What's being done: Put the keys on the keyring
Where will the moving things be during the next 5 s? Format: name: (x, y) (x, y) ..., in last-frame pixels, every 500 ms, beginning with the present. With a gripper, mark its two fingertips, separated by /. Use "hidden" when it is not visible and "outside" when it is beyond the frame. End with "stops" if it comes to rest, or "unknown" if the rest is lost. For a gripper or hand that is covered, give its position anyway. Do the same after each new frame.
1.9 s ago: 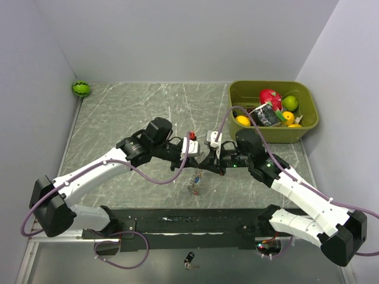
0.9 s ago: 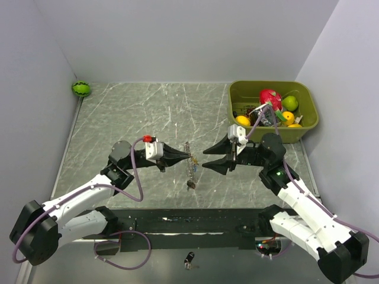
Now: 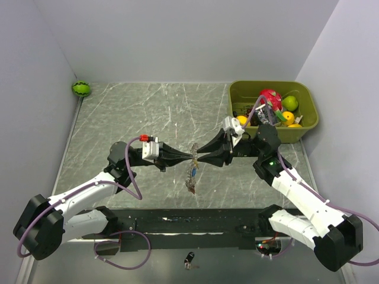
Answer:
robot's right gripper: (197, 159)/(196, 151) (194, 158)/(194, 155) (194, 157)/(194, 157) (193, 157)/(193, 157) (198, 161)/(200, 147) (194, 162)/(194, 153) (193, 162)/(192, 153) (191, 158)/(191, 158) stops

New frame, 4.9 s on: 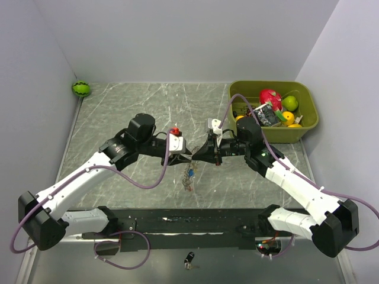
large metal keyring with tagged keys: (191, 167) (191, 167) (189, 164) (191, 158) (190, 154) (190, 155) (190, 156) (190, 158) stops
robot's left gripper: (191, 155)/(191, 161) (191, 159)/(191, 159) (192, 159)/(192, 159) (192, 151)/(192, 151) (191, 146)/(191, 146) (191, 146)/(191, 146) (190, 147)/(190, 147) (190, 150)/(190, 150) (190, 150)/(190, 150) (190, 151)/(190, 151) (190, 153)/(190, 153)
robot's right gripper: (192, 157)/(192, 157) (192, 157)/(192, 157) (192, 154)/(194, 145) (193, 147)/(198, 137) (194, 147)/(197, 141) (194, 147)/(194, 147) (193, 148)/(193, 148) (192, 151)/(192, 151) (197, 160)/(198, 151) (198, 162)/(200, 148) (197, 159)/(198, 149)

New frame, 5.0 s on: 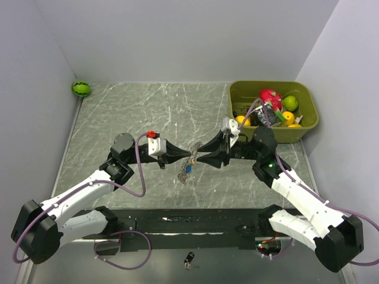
large metal keyring with tagged keys: (190, 161) (191, 162) (191, 162) (191, 162) (191, 162) (191, 165) (192, 167) (189, 159) (188, 159) (189, 160) (195, 154)
robot's left gripper: (190, 154)/(190, 154) (191, 155)/(191, 155) (191, 155)/(191, 155) (191, 155)/(191, 155) (192, 153)/(192, 154) (193, 153)/(193, 153) (193, 157)/(193, 157) (190, 150)/(190, 150) (189, 150)/(189, 150) (189, 150)/(189, 150) (196, 145)/(196, 145)
robot's right gripper: (197, 158)/(197, 149) (195, 155)/(195, 150) (193, 156)/(193, 153) (192, 154)/(192, 154) (193, 153)/(193, 153) (194, 153)/(194, 153) (193, 155)/(196, 141) (193, 159)/(198, 139) (193, 158)/(198, 137) (193, 157)/(199, 136) (197, 155)/(205, 135)

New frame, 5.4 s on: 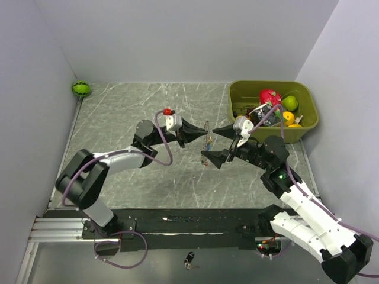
large metal keyring with tagged keys: (206, 143) (205, 158) (205, 160) (203, 159) (200, 159) stops
robot's left gripper: (207, 132)/(207, 132) (208, 149)/(208, 149) (202, 153)/(202, 153) (197, 150)/(197, 150) (191, 145)/(194, 150) (180, 140)/(190, 152) (171, 146)/(181, 152) (163, 125)/(175, 136) (140, 113)/(157, 120) (121, 126)/(140, 123) (117, 140)/(135, 133)
robot's right gripper: (201, 150)/(212, 130) (201, 150)/(212, 132) (199, 151)/(210, 133) (198, 153)/(208, 135) (197, 153)/(207, 136) (197, 154)/(207, 136) (197, 154)/(207, 136) (197, 154)/(207, 136) (196, 153)/(206, 136) (209, 143)/(227, 136) (227, 149)/(246, 149)

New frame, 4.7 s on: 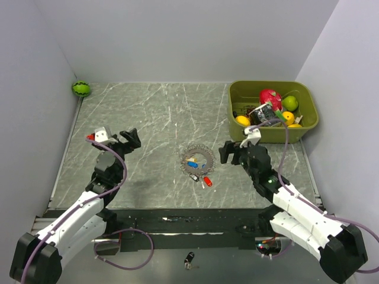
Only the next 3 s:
robot's left gripper: (116, 134)/(134, 128) (117, 143)/(135, 137) (115, 142)/(133, 135) (112, 142)/(130, 135) (110, 143)/(128, 136) (108, 142)/(127, 135) (106, 142)/(126, 135)
robot's right gripper: (220, 148)/(239, 145) (230, 151)/(249, 151) (230, 151)/(249, 151) (228, 149)/(247, 148) (225, 147)/(245, 144) (228, 145)/(248, 141) (249, 138)/(270, 139)

